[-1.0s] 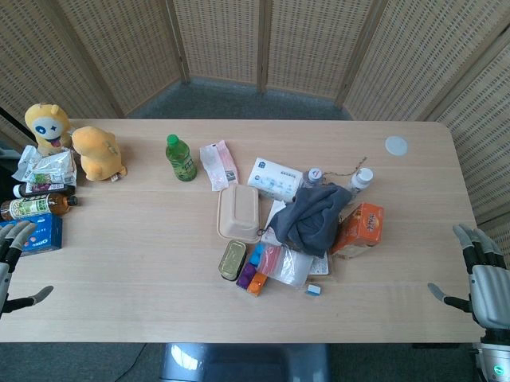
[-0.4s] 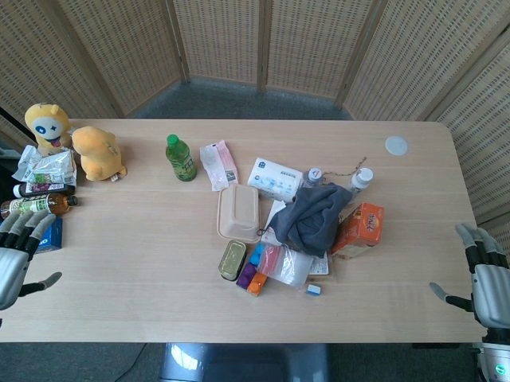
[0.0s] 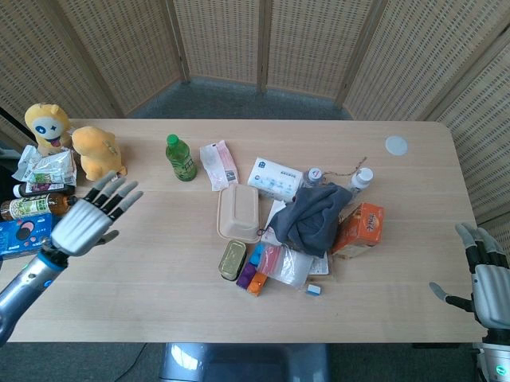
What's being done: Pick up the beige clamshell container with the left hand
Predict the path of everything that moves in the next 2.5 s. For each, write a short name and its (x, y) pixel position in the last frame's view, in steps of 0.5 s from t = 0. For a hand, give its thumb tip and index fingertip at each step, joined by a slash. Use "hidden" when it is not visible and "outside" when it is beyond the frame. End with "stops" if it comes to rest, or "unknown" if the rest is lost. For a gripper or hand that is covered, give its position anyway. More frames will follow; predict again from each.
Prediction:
left robot hand: (118, 232)/(143, 193) (171, 227)/(201, 201) (201, 220)/(227, 197) (224, 223)/(251, 201) (225, 227)/(253, 212) (225, 227)/(253, 213)

